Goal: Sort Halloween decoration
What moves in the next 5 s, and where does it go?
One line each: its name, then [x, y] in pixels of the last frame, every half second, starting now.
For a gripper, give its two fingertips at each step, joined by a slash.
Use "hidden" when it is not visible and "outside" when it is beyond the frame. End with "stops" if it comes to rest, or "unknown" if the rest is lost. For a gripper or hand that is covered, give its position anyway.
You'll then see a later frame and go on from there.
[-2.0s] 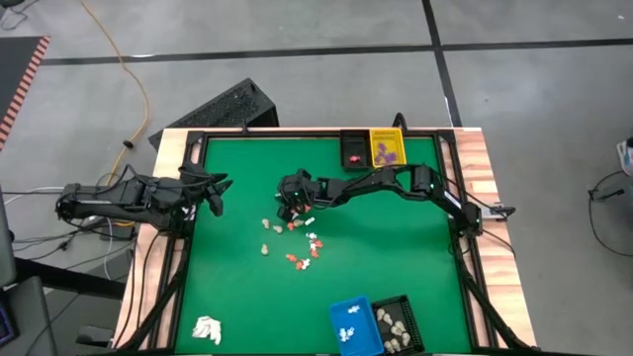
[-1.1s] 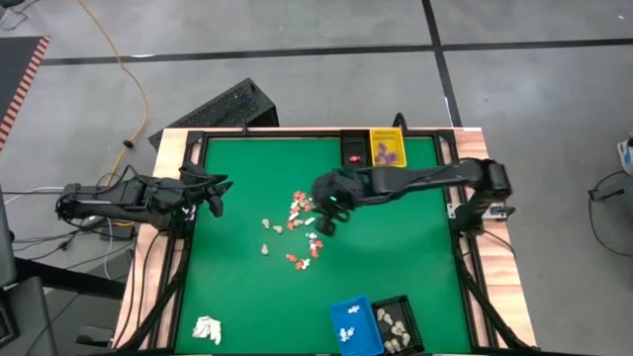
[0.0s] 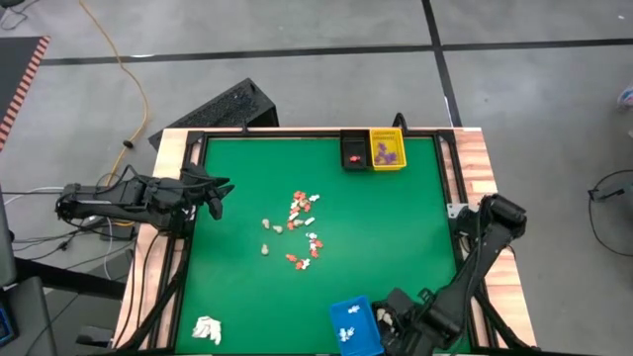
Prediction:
robot's left gripper: [230, 180]/[234, 186] [230, 179]/[234, 184] [231, 180]/[235, 185] [234, 178]/[237, 183] [234, 179]/[237, 183] [235, 181]/[238, 186] [233, 178]/[237, 183] [243, 188]/[246, 193] [245, 182]/[246, 189] [232, 178]/[234, 184] [225, 175]/[226, 181]
robot's right gripper: [398, 327]/[400, 324] [401, 322]/[409, 313] [388, 301]/[394, 292] [358, 221]/[365, 211] [334, 196]/[336, 184] [319, 210]/[320, 200] [312, 216]/[313, 206] [319, 222]/[318, 211] [342, 211]/[342, 200] [376, 187]/[377, 175] [402, 187]/[401, 176]

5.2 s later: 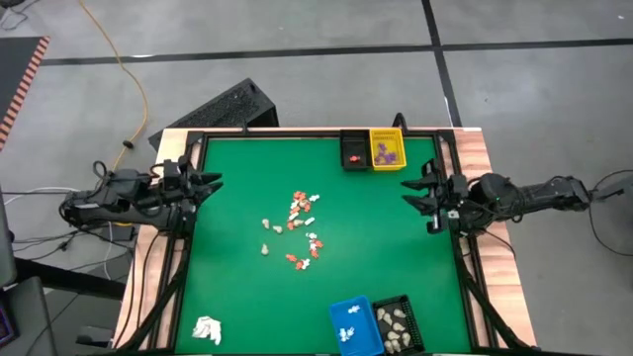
white mummy figure: [315, 198] [315, 198] [315, 198] [315, 198] [315, 198] [315, 198] [316, 195] [324, 222] [337, 258] [352, 295] [358, 314]
robot's left gripper: [222, 176]/[223, 183] [222, 179]/[223, 186] [230, 185]/[231, 192] stops
robot's right gripper: [397, 196]/[396, 184] [375, 198]/[376, 189] [333, 200]/[336, 191] [311, 196]/[314, 188] [313, 199]/[316, 190] [317, 202]/[319, 194] [320, 200]/[320, 200] [322, 217]/[322, 217] [350, 283]/[350, 283] [361, 313]/[361, 313] [361, 312]/[361, 311]

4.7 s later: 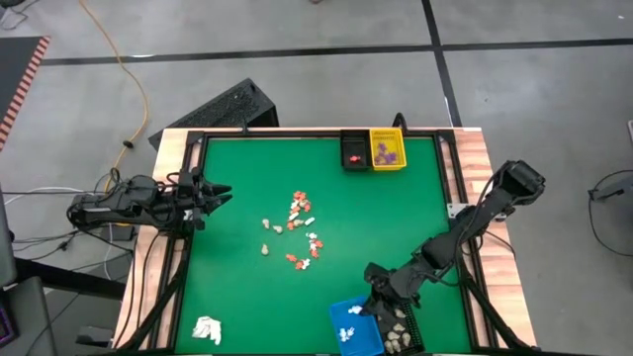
white mummy figure: [358, 310] [357, 317] [358, 325] [360, 331] stops
white mummy figure: [310, 221] [310, 221] [310, 221] [310, 221] [310, 221] [310, 221] [309, 218] [308, 216] [307, 212] [325, 267] [347, 309]
robot's right gripper: [361, 314]/[361, 313] [362, 312]/[362, 309] [361, 311]/[361, 306] [324, 248]/[323, 242] [323, 207]/[324, 201] [310, 218]/[310, 212] [308, 223]/[307, 217] [313, 217]/[313, 216] [309, 212]/[309, 212] [328, 265]/[328, 265] [354, 321]/[353, 320]

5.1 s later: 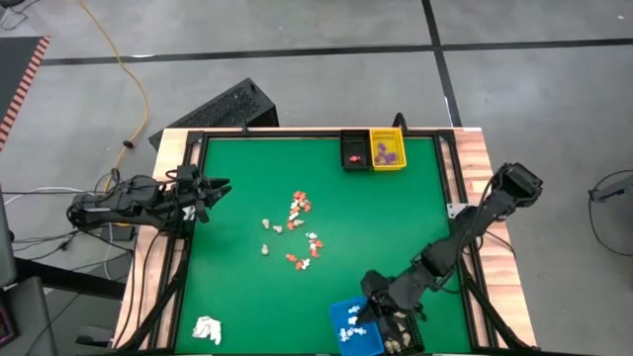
robot's right gripper: [357, 321]/[357, 321] [362, 313]/[362, 308] [339, 281]/[340, 271] [302, 222]/[304, 214] [305, 208]/[310, 202] [314, 206]/[318, 202] [311, 208]/[312, 207] [313, 200]/[313, 199] [307, 206]/[313, 199] [310, 208]/[316, 203] [313, 204]/[313, 203]

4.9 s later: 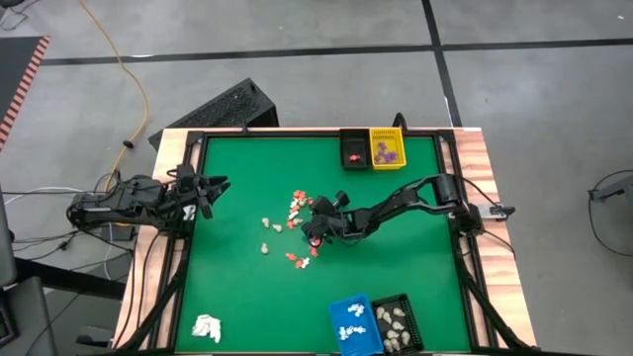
orange pumpkin figure: [310, 202] [318, 182] hidden hidden hidden [353, 155] stops
orange pumpkin figure: [302, 196] [302, 196] [302, 196] [302, 196] [302, 196] [302, 196] [303, 197] [304, 199] hidden [304, 203] [310, 184]
grey ghost figure: [303, 203] [303, 203] [303, 203] [303, 203] [302, 203] [302, 203] [303, 210] [305, 221] stops
robot's right gripper: [314, 203]/[314, 203] [319, 183]/[319, 183] [355, 145]/[356, 145] [351, 149]/[359, 145] [308, 188]/[310, 178] [295, 193]/[299, 185] [302, 203]/[305, 196] [301, 206]/[303, 198] [302, 210]/[305, 202] [306, 207]/[308, 204] [308, 187]/[308, 187]

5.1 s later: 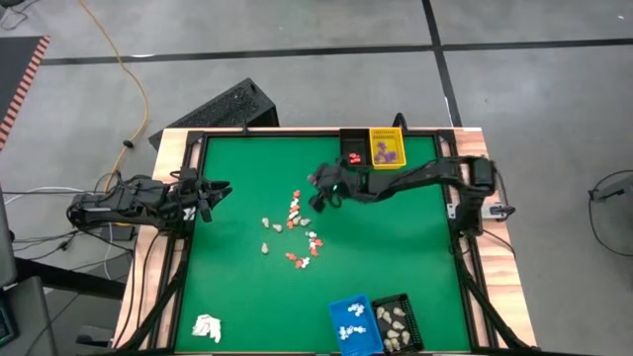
orange pumpkin figure: [312, 178] hidden [358, 159] stops
grey ghost figure: [305, 222] [305, 222] [305, 222] [305, 222] [305, 222] [304, 221] [309, 224] [323, 231] [342, 252] [366, 282] [389, 311]
robot's right gripper: [312, 178]/[312, 177] [353, 136]/[354, 135] [351, 147]/[357, 143] [324, 183]/[327, 173] [299, 223]/[299, 212] [302, 228]/[302, 217] [303, 220]/[303, 218] [309, 220]/[309, 217] [355, 279]/[355, 276] [391, 322]/[393, 320] [394, 326]/[400, 317]

